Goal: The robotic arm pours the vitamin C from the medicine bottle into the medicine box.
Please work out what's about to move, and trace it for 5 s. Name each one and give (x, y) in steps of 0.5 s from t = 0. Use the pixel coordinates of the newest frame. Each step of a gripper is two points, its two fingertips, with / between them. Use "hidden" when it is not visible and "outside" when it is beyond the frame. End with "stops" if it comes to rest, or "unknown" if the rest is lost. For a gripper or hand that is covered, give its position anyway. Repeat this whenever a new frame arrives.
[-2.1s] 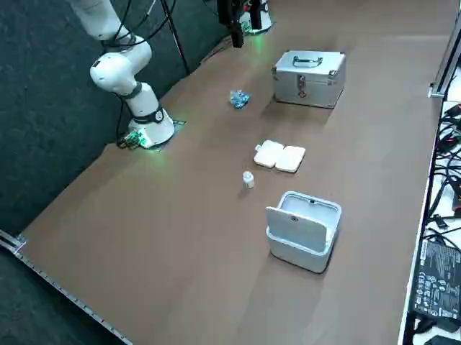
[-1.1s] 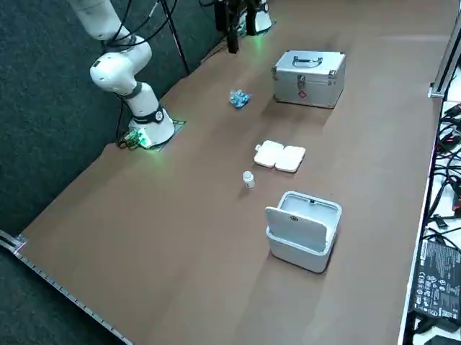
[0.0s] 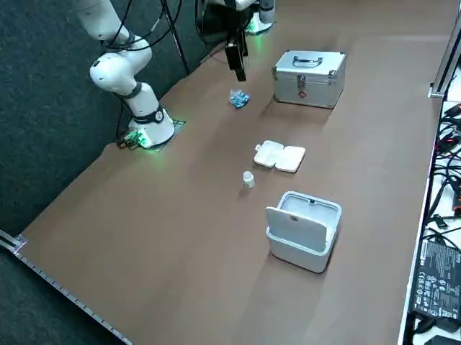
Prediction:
black two-finger gripper: (242, 80)/(244, 56) (249, 105)/(240, 81) (251, 120)/(236, 98) (250, 132)/(233, 112) (252, 142)/(234, 124) (255, 151)/(236, 137) (258, 160)/(239, 146) (260, 168)/(241, 154) (261, 174)/(241, 160) (260, 177)/(240, 164) (259, 180)/(240, 167)

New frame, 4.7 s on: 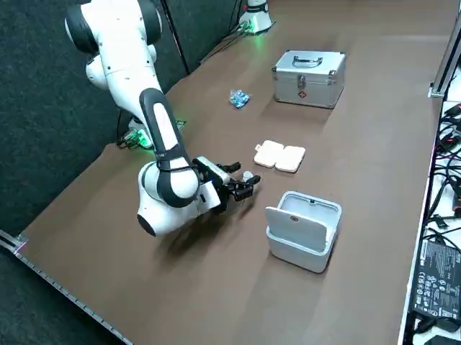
black two-finger gripper: (259, 178)/(240, 165) (259, 181)/(240, 168) (258, 184)/(240, 171) (258, 184)/(240, 173) (258, 184)/(241, 173) (257, 184)/(242, 174) (257, 184)/(243, 174) (257, 184)/(244, 175) (257, 183)/(245, 175) (260, 181)/(248, 173) (264, 179)/(251, 171)

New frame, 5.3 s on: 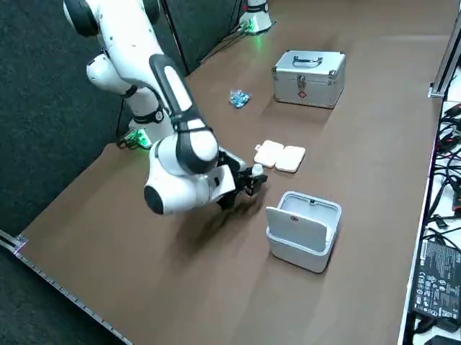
small white medicine bottle: (256, 173) (263, 176) (269, 179) (274, 175) (278, 170) (282, 164) (285, 160) (285, 158) (285, 156) stops
black two-finger gripper: (266, 178)/(253, 170) (272, 178)/(259, 170) (279, 179)/(266, 171) (284, 178)/(270, 170) (288, 176)/(273, 168) (291, 172)/(276, 165) (292, 166)/(278, 161) (292, 164)/(278, 160) (292, 161)/(278, 158) (293, 159)/(278, 156) (293, 158)/(279, 155)

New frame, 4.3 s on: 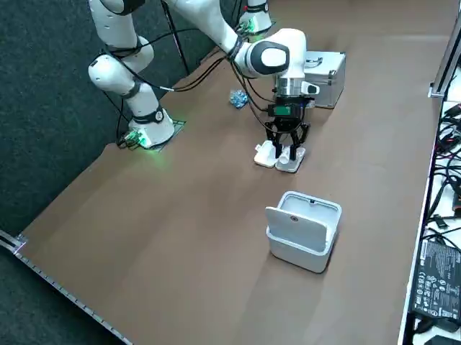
small white medicine bottle: (285, 155) (286, 154) (286, 153) (287, 152) (288, 152) (290, 152) (290, 151) (287, 150) (283, 149) (279, 149) (276, 150)
black two-finger gripper: (292, 160)/(278, 157) (293, 158)/(279, 156) (293, 157)/(279, 155) (294, 155)/(280, 154) (296, 155)/(281, 154) (298, 155)/(283, 154) (298, 154)/(284, 153) (295, 154)/(281, 151) (290, 155)/(277, 148) (287, 154)/(275, 147) (285, 153)/(273, 145)

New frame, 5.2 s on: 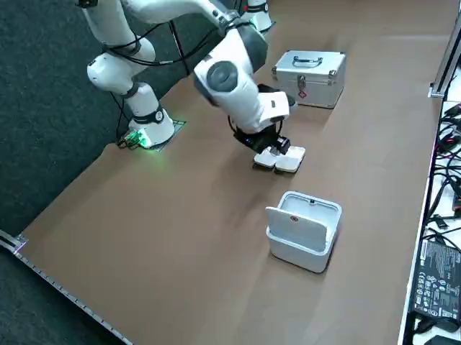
small white medicine bottle: (274, 150) (264, 156) (254, 163) (251, 170) (252, 177) (253, 180) stops
black two-finger gripper: (285, 152)/(272, 144) (274, 159)/(261, 152) (264, 167)/(251, 159) (260, 175)/(247, 167) (260, 183)/(247, 174) (260, 185)/(248, 176) (261, 188)/(248, 175) (261, 188)/(247, 170) (259, 180)/(244, 162) (256, 172)/(241, 154) (257, 157)/(244, 137)

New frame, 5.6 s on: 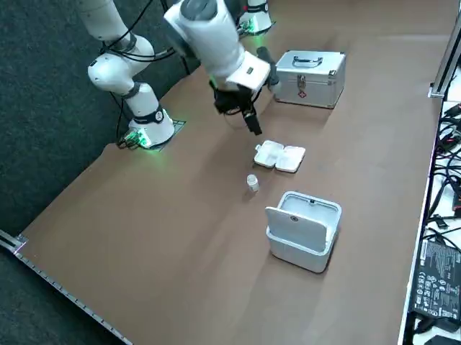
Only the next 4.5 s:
black two-finger gripper: (259, 134)/(252, 114) (257, 107)/(257, 86) (254, 80)/(260, 60) (251, 53)/(261, 35) (248, 46)/(261, 28) stops

